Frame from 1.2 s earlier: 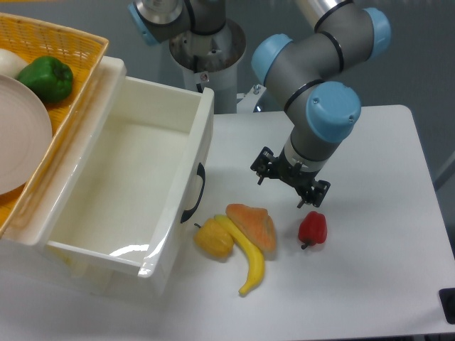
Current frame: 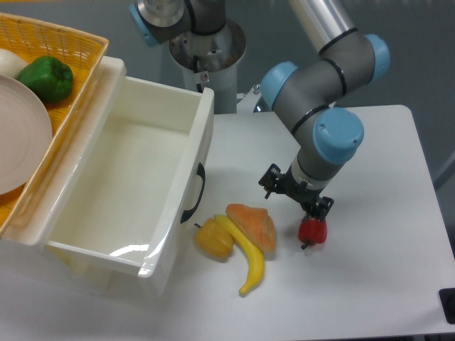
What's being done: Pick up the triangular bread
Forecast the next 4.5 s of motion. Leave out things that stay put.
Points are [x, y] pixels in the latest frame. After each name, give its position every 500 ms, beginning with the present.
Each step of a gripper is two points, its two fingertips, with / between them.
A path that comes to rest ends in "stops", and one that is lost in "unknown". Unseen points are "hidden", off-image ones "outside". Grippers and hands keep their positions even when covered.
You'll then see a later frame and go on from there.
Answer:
triangular bread: [255, 225] [255, 225] [255, 225] [254, 225] [254, 225] [257, 225] [259, 224] [266, 214] [281, 194] [294, 181]
gripper: [299, 218]/[265, 198] [282, 230]/[250, 209] [274, 232]/[243, 212] [271, 233]/[239, 214] [268, 234]/[238, 217] [260, 232]/[246, 225] [256, 230]/[252, 228] [262, 223]/[259, 221] [278, 196]/[274, 193] [301, 177]/[298, 175]

